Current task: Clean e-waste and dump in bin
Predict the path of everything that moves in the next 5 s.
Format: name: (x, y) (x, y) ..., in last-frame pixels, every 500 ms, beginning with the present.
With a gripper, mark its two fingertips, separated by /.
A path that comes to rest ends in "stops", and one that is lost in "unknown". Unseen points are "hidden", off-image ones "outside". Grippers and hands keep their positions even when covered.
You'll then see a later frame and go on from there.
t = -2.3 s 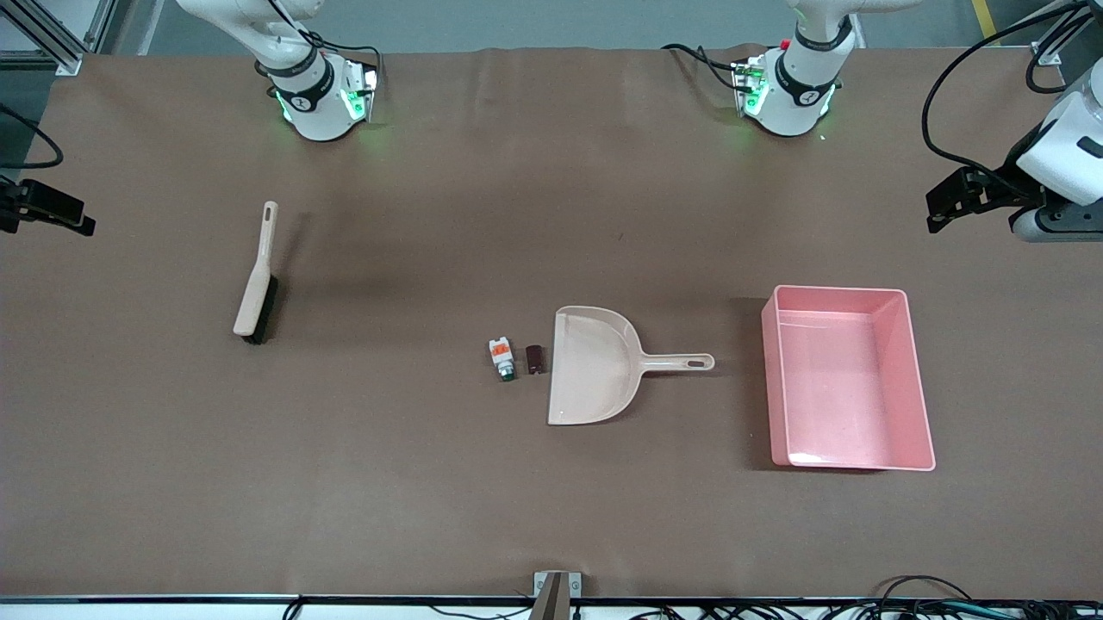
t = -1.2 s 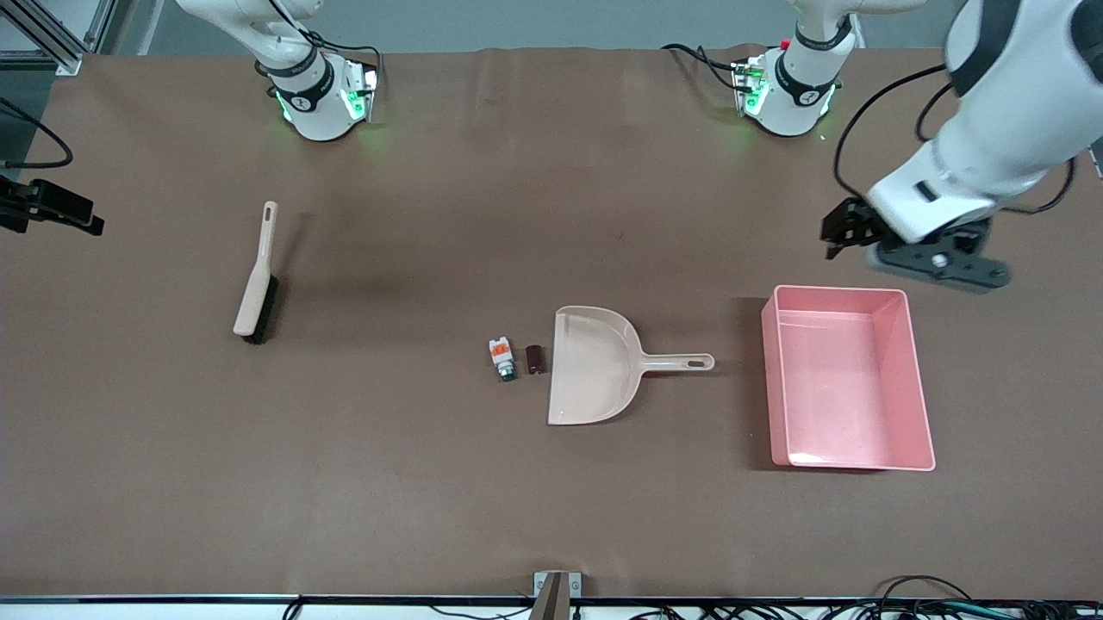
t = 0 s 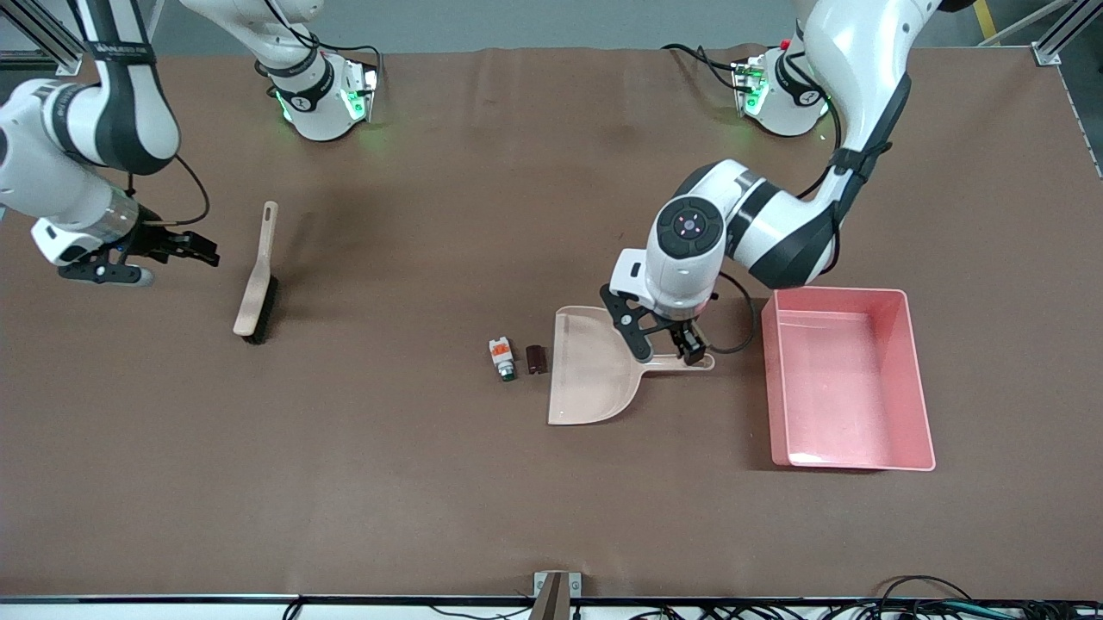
robot's left gripper: (656, 312)/(681, 352) (657, 329)/(666, 369) (662, 338)/(665, 376) (661, 345)/(663, 382) (657, 343)/(658, 379) (658, 346)/(658, 378) stops
robot's right gripper: (165, 259)/(212, 262) (197, 259)/(242, 261) (227, 259)/(270, 260) (242, 262)/(277, 263) (246, 254)/(280, 255) (245, 251)/(277, 251) (250, 252)/(274, 252) (252, 252)/(273, 252) stops

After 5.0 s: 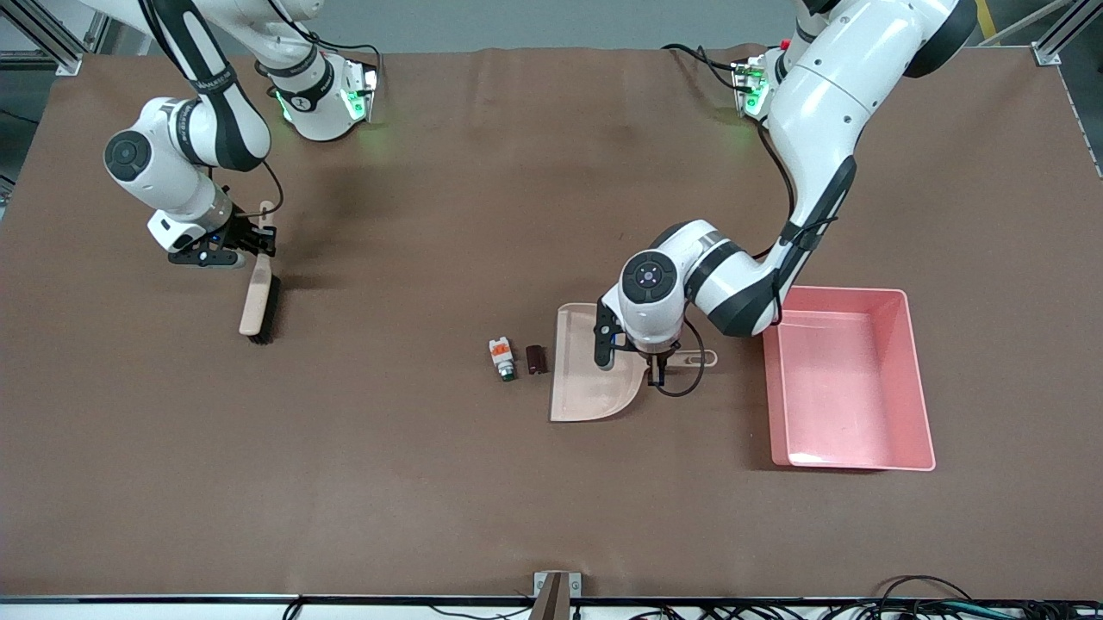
beige hand brush: (262, 281) (285, 299) (332, 306) (374, 297) (432, 310) (459, 312) (480, 312) (503, 312) (527, 311) (550, 308) (570, 303)
small white push-button switch: (502, 358) (502, 358) (502, 358) (502, 358) (502, 358) (502, 358) (504, 359) (515, 362) (538, 364) (560, 364) (578, 365)
dark brown capacitor: (536, 358) (536, 358) (536, 358) (536, 358) (536, 358) (536, 358) (536, 358) (543, 357) (559, 355) (589, 353) (629, 351)
robot's right gripper: (259, 252)/(271, 253) (280, 271)/(291, 271) (332, 277)/(343, 278) (372, 266)/(384, 267) (440, 280)/(452, 282) (461, 285)/(472, 287) (485, 282)/(497, 284) (501, 287)/(513, 289) (532, 283)/(543, 285) (553, 278)/(565, 280) (575, 273)/(586, 275)

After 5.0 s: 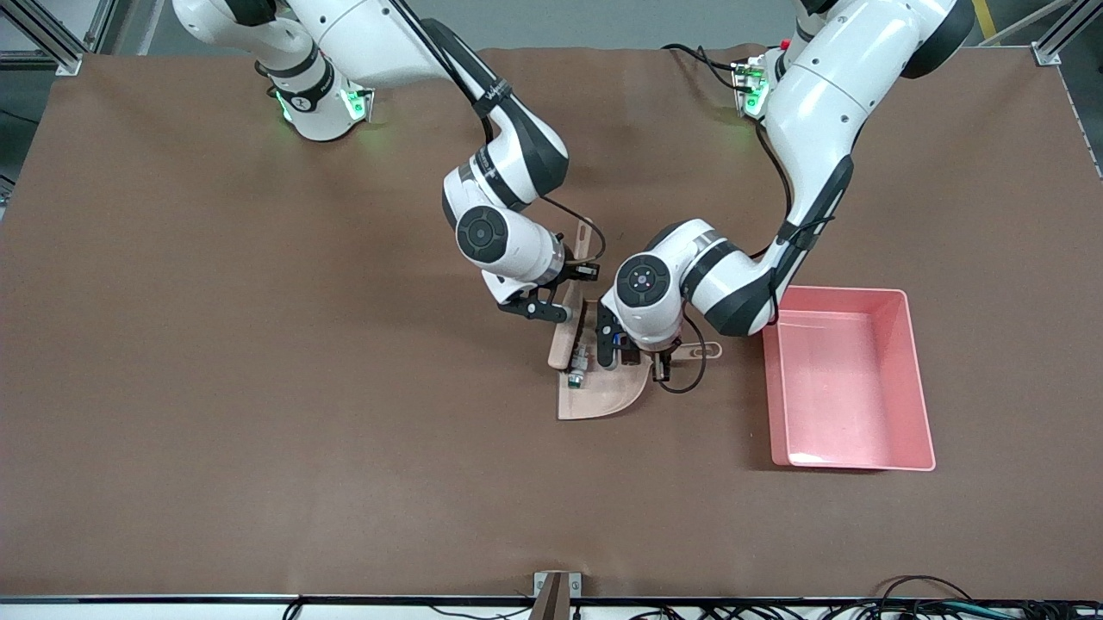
beige hand brush: (570, 303) (547, 306) (452, 320) (377, 315) (303, 310) (238, 305) (245, 307) (251, 306) stops
beige dustpan: (612, 358) (612, 358) (602, 367) (655, 384) (711, 402) (769, 417) (861, 406) (919, 397) (940, 391) (940, 392) (933, 398)
small white push-button switch: (579, 365) (581, 367) (571, 375) (629, 392) (689, 410) (753, 424) (844, 412) (901, 402) (912, 396) (884, 401) (844, 413)
dark brown capacitor: (631, 351) (631, 351) (623, 360) (674, 373) (728, 386) (785, 396) (877, 386) (934, 380) (936, 380) (906, 388) (870, 398)
robot's left gripper: (662, 348)/(663, 364) (662, 348)/(663, 364) (654, 357)/(655, 373) (652, 370)/(654, 387) (729, 389)/(735, 407) (825, 388)/(834, 408) (919, 380)/(929, 400) (992, 372)/(1000, 392) (1011, 370)/(1017, 389) (1030, 374)/(1035, 394) (1038, 378)/(1042, 398)
robot's right gripper: (575, 273)/(587, 275) (552, 276)/(564, 278) (456, 288)/(468, 290) (316, 291)/(329, 292) (247, 273)/(259, 274) (237, 274)/(249, 274) (244, 276)/(256, 277) (247, 278)/(259, 278) (232, 277)/(270, 279) (221, 282)/(264, 284) (175, 275)/(223, 277)

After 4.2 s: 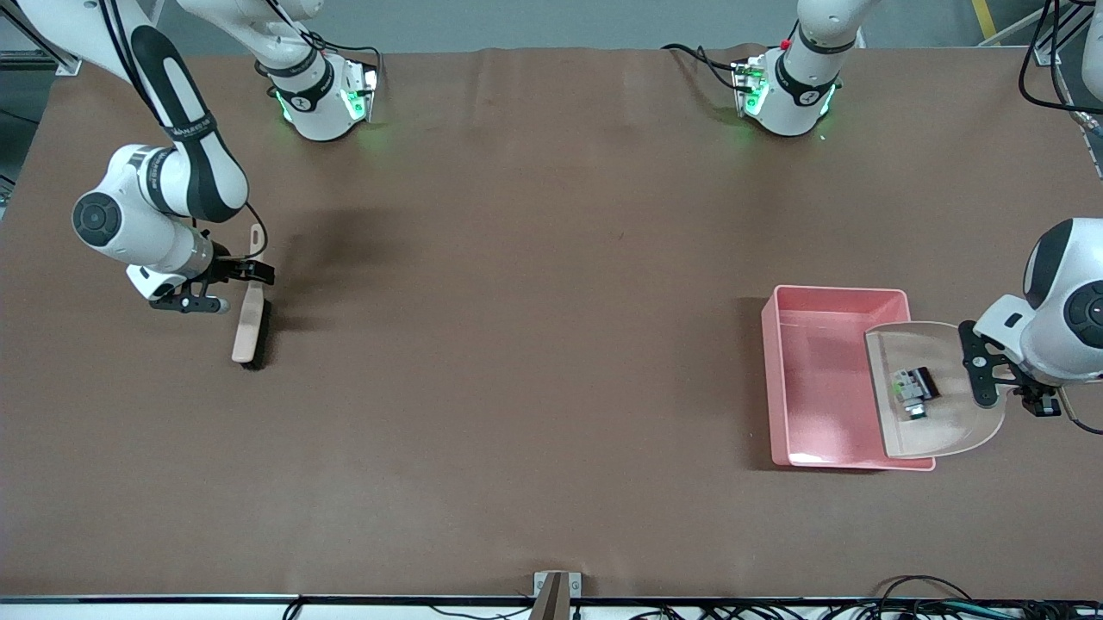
beige dustpan: (944, 389) (937, 395) (930, 400) (869, 401) (741, 393) (640, 378) (608, 370) (618, 377) (627, 380) stops
small white push-button switch: (908, 394) (867, 406) (827, 418) (803, 425) hidden (803, 425) stops
dark brown capacitor: (927, 382) (891, 392) (855, 402) (847, 410) (872, 413) (883, 413) stops
robot's left gripper: (1018, 371)/(1023, 390) (1037, 376)/(1042, 396) (1032, 385)/(1037, 406) (964, 394)/(970, 415) (797, 381)/(801, 401) (690, 363)/(693, 381) (663, 362)/(663, 379) (671, 367)/(672, 384) (678, 369)/(679, 386) (682, 370)/(682, 387) (685, 371)/(685, 393)
robot's right gripper: (227, 278)/(269, 280) (216, 283)/(260, 284) (116, 260)/(169, 264) outside/(65, 251) outside/(66, 246) outside/(72, 240) stops

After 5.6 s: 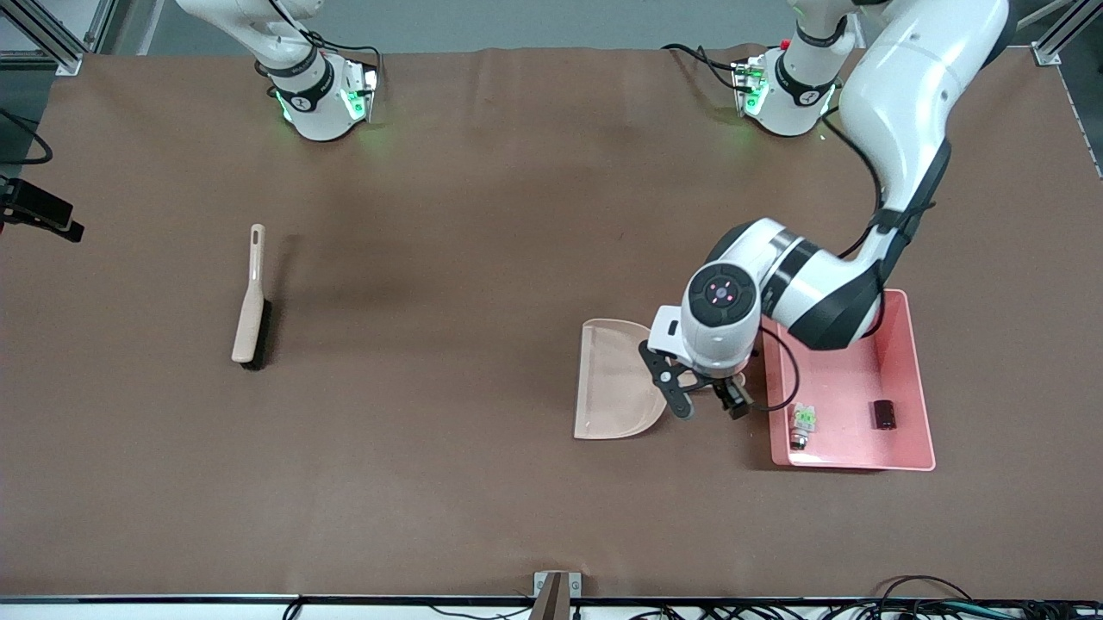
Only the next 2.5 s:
robot's left gripper: (699, 359)/(727, 404) (759, 361)/(820, 389) (858, 337)/(933, 352) (921, 276)/(1000, 280) (915, 223)/(991, 224) (907, 208)/(982, 210)

